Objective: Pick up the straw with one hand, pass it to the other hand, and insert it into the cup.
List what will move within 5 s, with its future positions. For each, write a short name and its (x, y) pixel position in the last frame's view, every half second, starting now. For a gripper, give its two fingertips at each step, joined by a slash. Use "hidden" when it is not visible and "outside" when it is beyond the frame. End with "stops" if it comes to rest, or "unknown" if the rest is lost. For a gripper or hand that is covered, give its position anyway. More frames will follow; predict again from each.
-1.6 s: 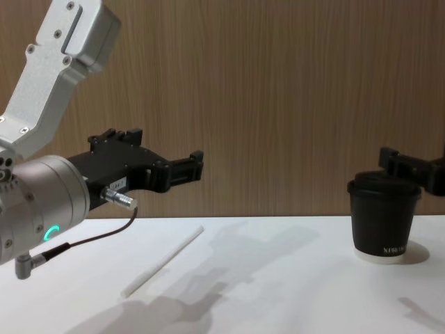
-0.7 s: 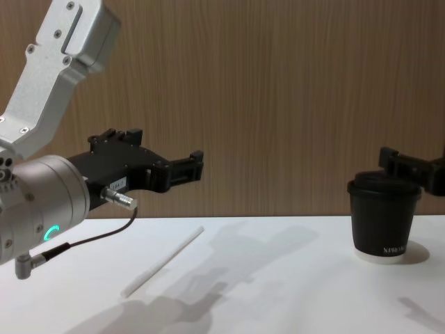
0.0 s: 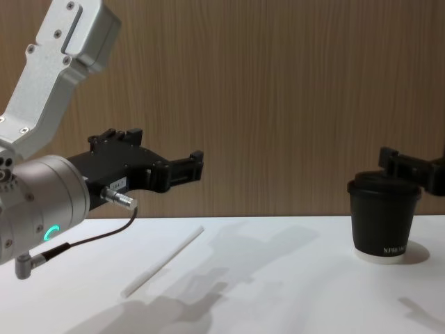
left gripper: (138, 134)/(199, 157) (133, 138)/(195, 160) (128, 143)/(191, 163) (123, 148)/(187, 166) (110, 169)/(174, 184) (97, 190)/(160, 202) (93, 203)/(155, 210) (98, 218)/(158, 226) (99, 233)/(158, 245) (100, 239)/(158, 251) (101, 241)/(159, 252)

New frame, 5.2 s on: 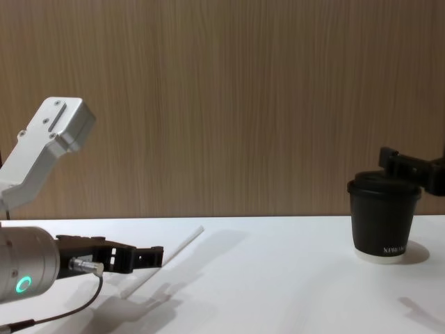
left gripper: (101, 241)/(159, 251) (102, 243)/(159, 253) (109, 248)/(164, 257) (113, 254)/(167, 262) (117, 261)/(171, 268) (121, 266)/(172, 272) (123, 267)/(170, 272) (126, 268)/(168, 272) (129, 268)/(166, 272) (132, 269)/(163, 272) (135, 269)/(161, 271)

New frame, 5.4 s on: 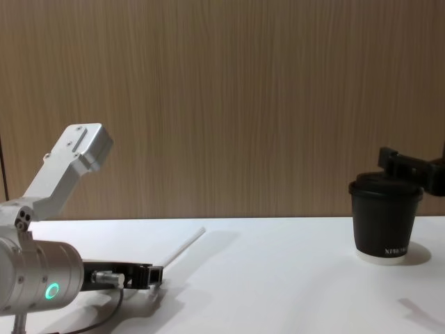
white straw: (163, 262) (163, 262) (163, 262) (163, 262) (163, 262) (162, 262) (163, 261) (172, 234) (192, 191) (219, 152) (241, 121)
left gripper: (137, 269)/(159, 271) (140, 269)/(156, 271) (143, 270)/(154, 271) (145, 270)/(151, 271) (147, 270)/(151, 271) (147, 270)/(151, 271) (147, 269)/(151, 270) (155, 242)/(160, 244) (170, 200)/(175, 203) (191, 161)/(196, 164) (208, 131)/(214, 134)

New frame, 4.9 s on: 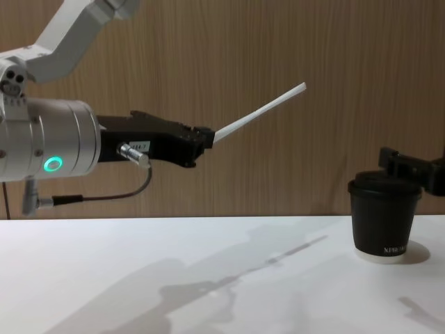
white straw: (239, 124) (246, 111) (248, 107) stops
left gripper: (207, 133)/(213, 136) (213, 121)/(218, 125) (215, 117)/(220, 120) stops
right gripper: (383, 154)/(444, 143) (383, 154)/(444, 143) (383, 154)/(444, 143) (378, 144)/(440, 138) (371, 115)/(428, 116) (354, 95)/(404, 113) (336, 79)/(380, 110) (311, 77)/(354, 110) (287, 74)/(329, 110) (268, 76)/(310, 114) (258, 83)/(301, 122)

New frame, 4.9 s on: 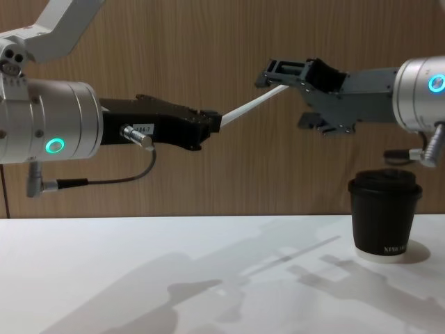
right gripper: (259, 82)/(302, 121) (254, 86)/(296, 127) (249, 86)/(290, 130) (245, 82)/(286, 128) (243, 77)/(282, 125) (241, 71)/(279, 121) (243, 78)/(271, 114) (251, 89)/(264, 104) (257, 95)/(261, 101) (257, 95)/(261, 101) (250, 91)/(255, 97)

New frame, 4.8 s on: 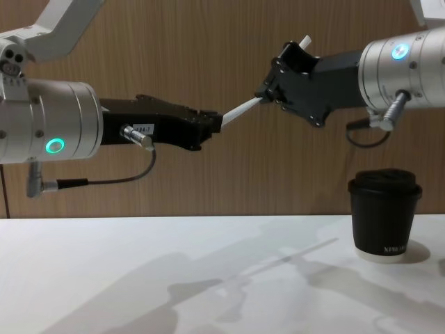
white straw: (250, 104) (237, 94) (239, 79) (270, 73) (300, 66) (327, 67) (351, 71) (373, 76) (382, 85) (384, 92) (382, 99)
left gripper: (214, 116)/(221, 120) (207, 113)/(233, 125) (196, 109)/(245, 130) stops
right gripper: (257, 95)/(261, 101) (240, 85)/(245, 91) (240, 70)/(246, 74) (269, 59)/(275, 61) (299, 48)/(305, 48) (326, 47)/(331, 46) (350, 53)/(356, 51) (372, 60)/(378, 57) (381, 70)/(387, 64) (383, 78)/(389, 71) (380, 87)/(385, 81)

